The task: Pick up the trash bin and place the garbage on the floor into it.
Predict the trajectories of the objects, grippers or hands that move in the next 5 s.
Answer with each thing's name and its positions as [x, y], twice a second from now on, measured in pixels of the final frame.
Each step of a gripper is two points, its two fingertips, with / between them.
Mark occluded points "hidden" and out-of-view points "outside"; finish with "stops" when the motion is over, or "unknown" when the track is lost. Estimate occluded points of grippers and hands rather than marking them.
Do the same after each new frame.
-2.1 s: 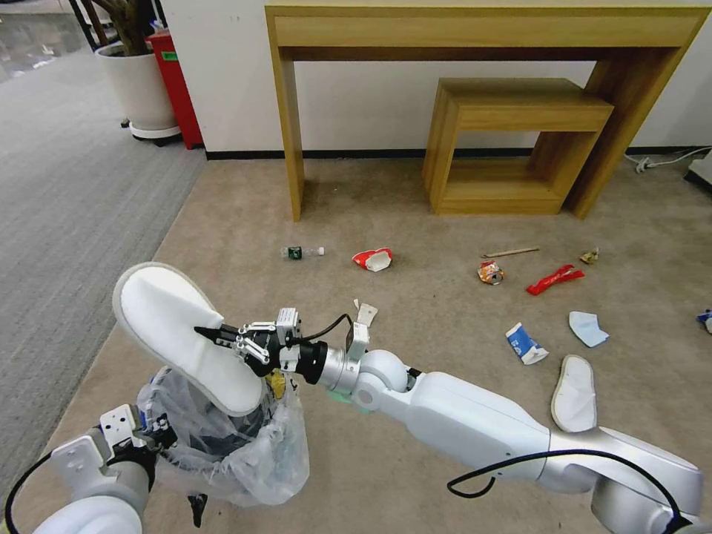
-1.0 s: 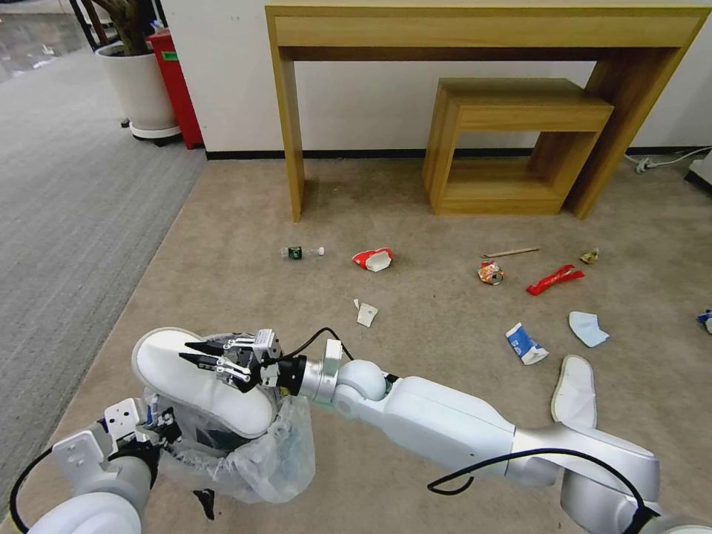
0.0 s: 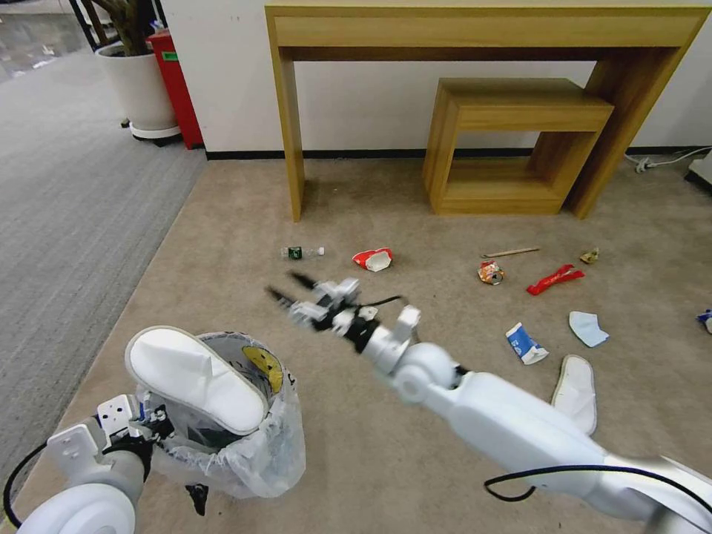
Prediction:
white slipper: [196, 379] [212, 389] [224, 398] [222, 399] [228, 399] stops
torn white paper package: [366, 314] [366, 314] [366, 314] [366, 314] [366, 314] [369, 314] [374, 314] [378, 314] [385, 314] [392, 314] [404, 314]
clear plastic bottle with green label: [301, 253] [301, 253] [301, 253] [301, 253] [301, 253] [304, 253] [308, 253] [313, 253] [318, 253] [324, 253] [335, 253]
robot's left gripper: [163, 410]/[163, 409] [171, 402]/[171, 402] [170, 403]/[170, 403] [169, 402]/[169, 401] [178, 398]/[178, 398] stops
robot's right gripper: [295, 272]/[273, 289] [434, 228]/[395, 236] [482, 241]/[441, 245] [558, 274]/[508, 274] [592, 298]/[538, 296] [598, 305]/[544, 302] [591, 306]/[540, 304] [588, 306]/[537, 305] stops

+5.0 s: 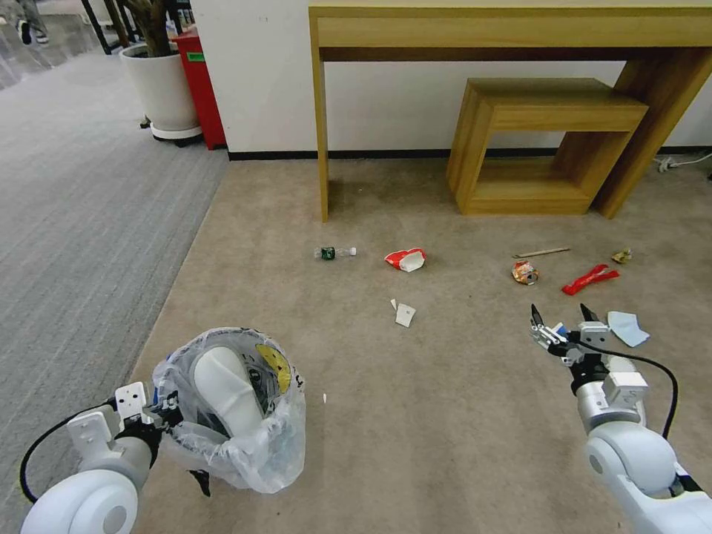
torn white paper package: [404, 314] [407, 325] [411, 337] [415, 353] [421, 390] [427, 427] [429, 442] stops
clear plastic bottle with green label: [335, 253] [336, 261] [337, 269] [338, 281] [337, 305] [336, 330] [336, 339] stops
robot's right gripper: [582, 306]/[534, 307] [580, 306]/[527, 307] [576, 306]/[527, 307] [573, 306]/[525, 308] [575, 305]/[525, 307] [571, 306]/[521, 309] [544, 323]/[497, 325] [499, 388]/[458, 383] [472, 427]/[432, 426] [472, 442]/[433, 442] [459, 439]/[421, 443]

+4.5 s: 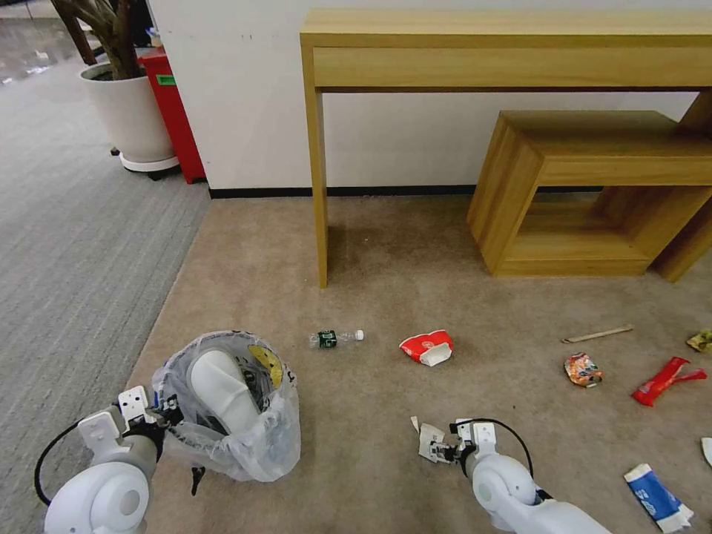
trash bin with plastic liner: [227, 406] [229, 405] [231, 404] [233, 403] [234, 403] [235, 403] [236, 403] [237, 402] [238, 399] stops
white slipper: [225, 395] [227, 393] [228, 392] [230, 390] [231, 390] [232, 390] [234, 390] [235, 389] [237, 385] stops
torn white paper package: [429, 442] [427, 442] [424, 442] [422, 442] [431, 442] [439, 442] [448, 442] [398, 349] [333, 340] [263, 352] [248, 379]
robot's left gripper: [175, 398]/[175, 398] [176, 397]/[177, 397] [177, 397]/[177, 397] [181, 395]/[181, 395] [182, 394]/[182, 393] [181, 394]/[182, 393] [184, 396]/[185, 395] [184, 392]/[184, 392] [193, 388]/[193, 388] [188, 385]/[188, 385] [184, 387]/[184, 387]
robot's right gripper: [472, 442]/[433, 442] [459, 439]/[421, 443] [446, 437]/[413, 442] [438, 439]/[410, 444] [433, 442]/[417, 446] [438, 442]/[435, 443] [442, 423]/[442, 423] [393, 334]/[393, 334] [311, 281]/[311, 281] [245, 340]/[245, 341] [235, 365]/[232, 370]

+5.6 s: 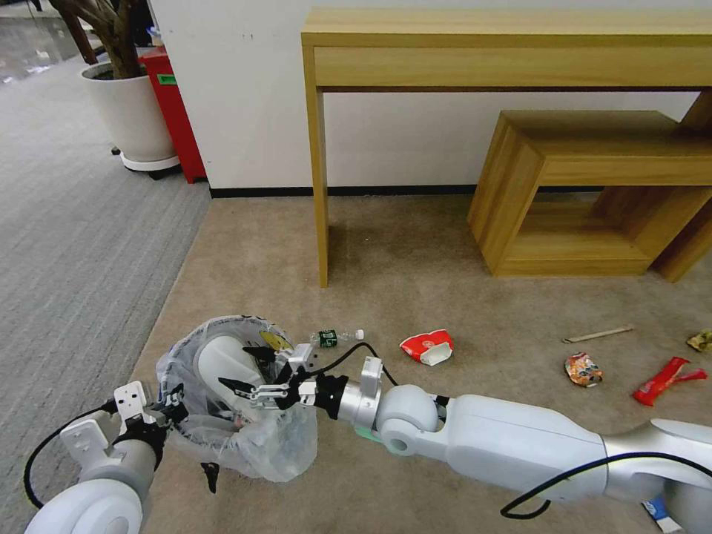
robot's right gripper: [250, 350]/[226, 382] [373, 263]/[336, 278] [498, 259]/[455, 261] [565, 293]/[515, 290] [570, 307]/[519, 304] [530, 319]/[481, 326] [515, 325]/[466, 332] [508, 330]/[461, 337] [505, 330]/[459, 337] [498, 333]/[452, 340] [493, 335]/[448, 343]

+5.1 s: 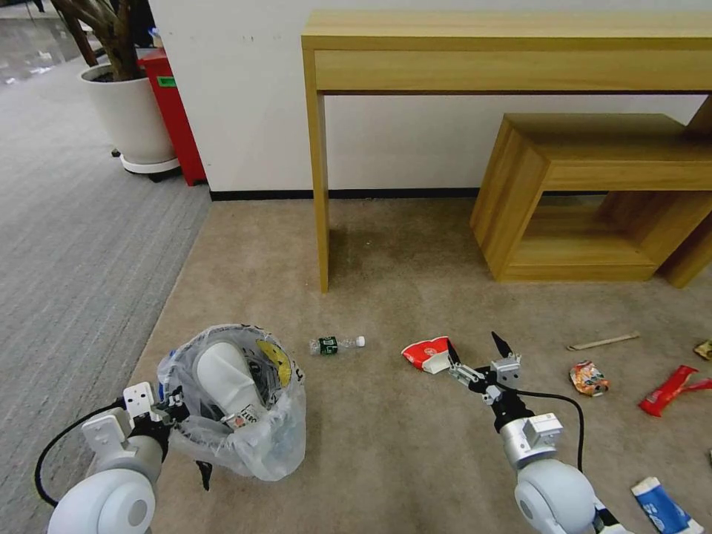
clear plastic bottle with green label: [337, 345] [337, 351] [337, 357] [336, 361] [336, 367] stops
robot's right gripper: [493, 335]/[449, 343] [495, 336]/[450, 344] [493, 336]/[447, 344] [491, 336]/[445, 344] [488, 335]/[443, 343] [488, 348]/[443, 349] [504, 362]/[460, 355] [451, 338]/[410, 345] [437, 326]/[408, 353] [412, 330]/[393, 362] [404, 342]/[387, 374]

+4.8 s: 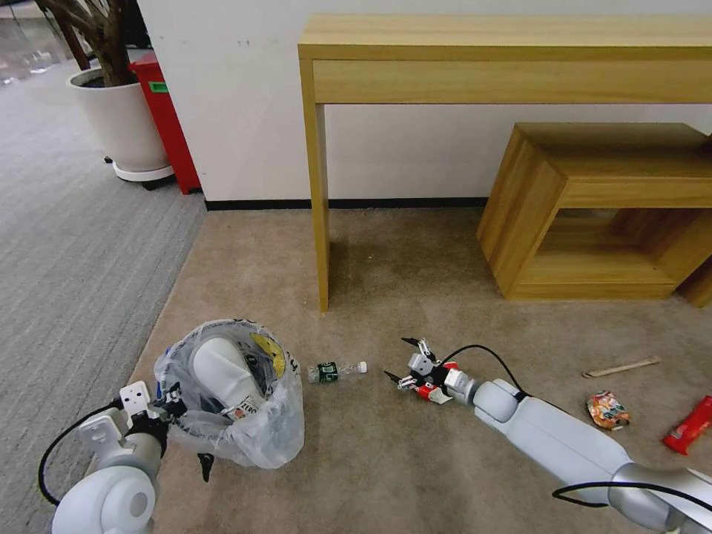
robot's right gripper: [403, 340]/[386, 373] [396, 347]/[380, 380] [374, 350]/[360, 384] [359, 351]/[347, 385] [359, 352]/[349, 386] [357, 363]/[346, 397] [358, 362]/[346, 395] [349, 366]/[339, 397] [345, 375]/[340, 391] [344, 383]/[344, 385] [350, 360]/[350, 360]

